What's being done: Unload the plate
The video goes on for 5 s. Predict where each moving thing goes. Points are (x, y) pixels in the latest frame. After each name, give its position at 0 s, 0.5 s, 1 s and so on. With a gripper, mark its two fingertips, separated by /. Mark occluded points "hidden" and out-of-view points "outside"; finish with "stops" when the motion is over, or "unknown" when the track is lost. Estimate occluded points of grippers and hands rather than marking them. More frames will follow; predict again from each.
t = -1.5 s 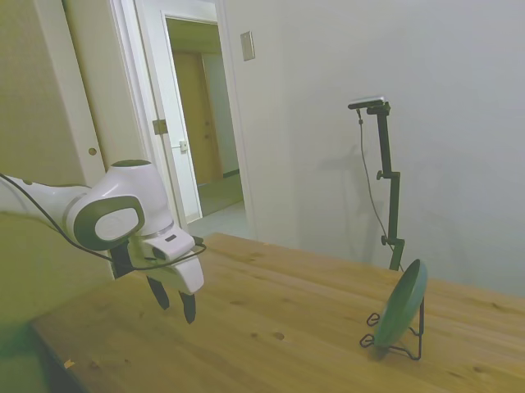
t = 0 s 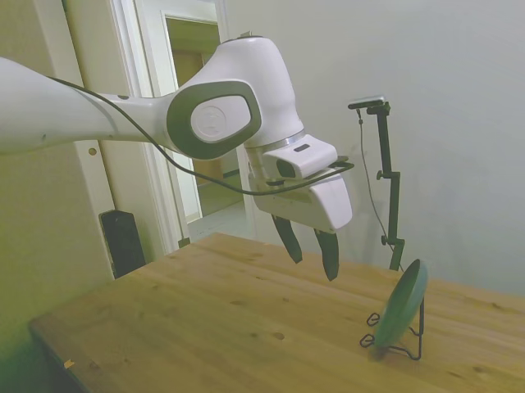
green plate: (401, 304) (401, 304) (401, 304) (401, 304) (401, 304) (401, 304) (403, 305) (406, 306) (367, 268) (328, 230) (312, 234)
gripper: (334, 275)/(302, 260) (388, 271)/(351, 258) (424, 262)/(382, 256) (449, 267)/(406, 264) (459, 283)/(416, 281) (461, 288)/(418, 286) (450, 285)/(422, 284) (437, 284)/(429, 283) (433, 269)/(433, 269) (362, 206)/(362, 206) (328, 247)/(328, 247)

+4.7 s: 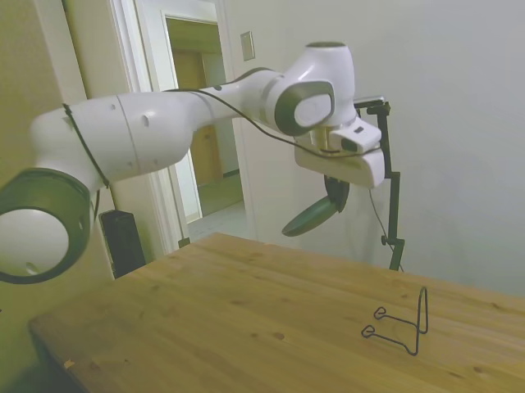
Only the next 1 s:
green plate: (313, 215) (312, 246) (310, 277)
gripper: (339, 212)/(339, 212) (330, 265)/(330, 265) (337, 294)/(337, 294)

